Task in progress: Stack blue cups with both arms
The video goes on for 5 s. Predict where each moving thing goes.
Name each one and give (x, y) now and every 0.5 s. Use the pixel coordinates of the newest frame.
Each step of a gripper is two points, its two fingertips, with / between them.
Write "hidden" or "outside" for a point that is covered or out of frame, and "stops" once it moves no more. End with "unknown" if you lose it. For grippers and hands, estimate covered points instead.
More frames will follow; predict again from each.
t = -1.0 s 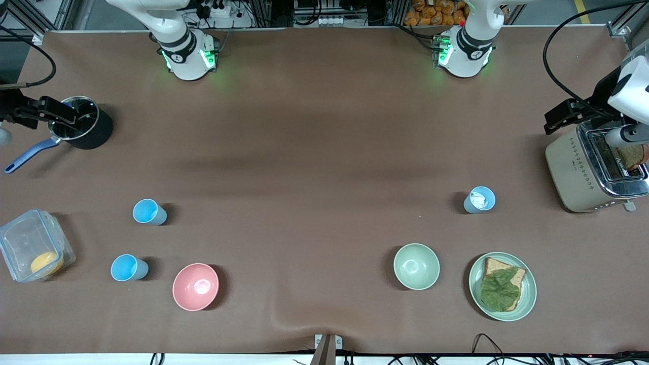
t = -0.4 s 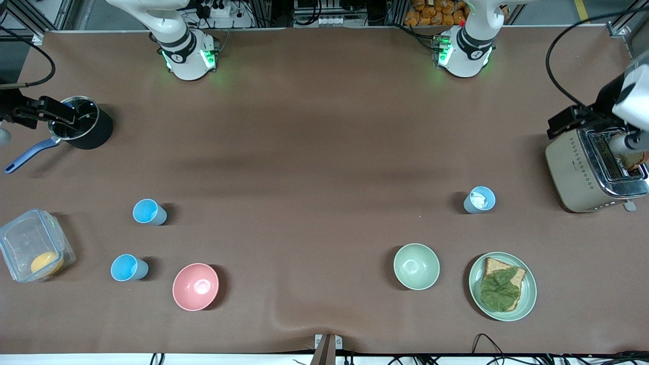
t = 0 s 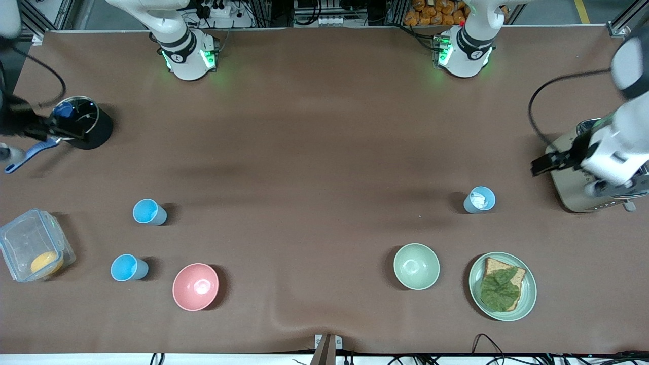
blue cup: (149, 212) (149, 212) (149, 212) (150, 212) (151, 212) (153, 212) (165, 206) (199, 195) (248, 181) (297, 167) (321, 171)
pale blue cup with white contents: (480, 200) (480, 200) (480, 200) (482, 201) (455, 199) (381, 187) (335, 178) (322, 175) (324, 177) stops
robot's left gripper: (533, 174)/(570, 169) (499, 191)/(529, 186) (482, 198)/(506, 195) (488, 200)/(492, 200) (472, 203)/(473, 203) (389, 190)/(390, 190) (337, 174)/(338, 174) (327, 174)/(330, 174) (331, 187)/(355, 180) (389, 187)/(422, 177) (457, 182)/(494, 171)
robot's right gripper: (50, 140)/(88, 141) (77, 191)/(107, 195) (105, 210)/(132, 214) (120, 209)/(146, 212) (133, 209)/(146, 210) (142, 212)/(143, 212) (148, 208)/(149, 208) (190, 199)/(191, 199) (246, 179)/(247, 179) (290, 162)/(292, 162) (312, 167)/(313, 167)

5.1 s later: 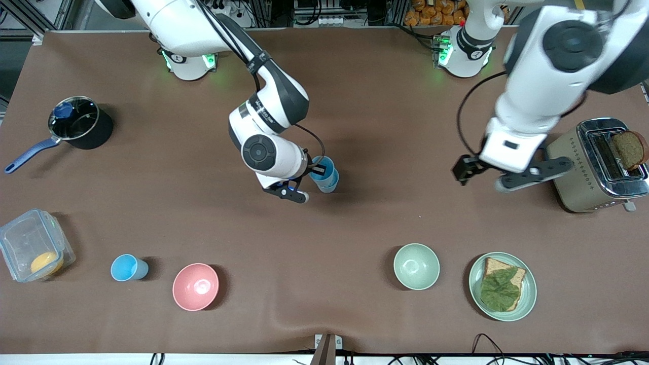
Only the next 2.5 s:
robot's left gripper: (465, 182)/(502, 171) (504, 167)/(544, 159) (538, 150)/(579, 142) (546, 141)/(587, 132) (538, 130)/(580, 124) (534, 124)/(577, 119)
robot's right gripper: (313, 167)/(314, 167) (315, 166)/(318, 167) (283, 173)/(306, 180) (180, 183)/(211, 183) (70, 165)/(105, 162) (45, 144)/(82, 145)

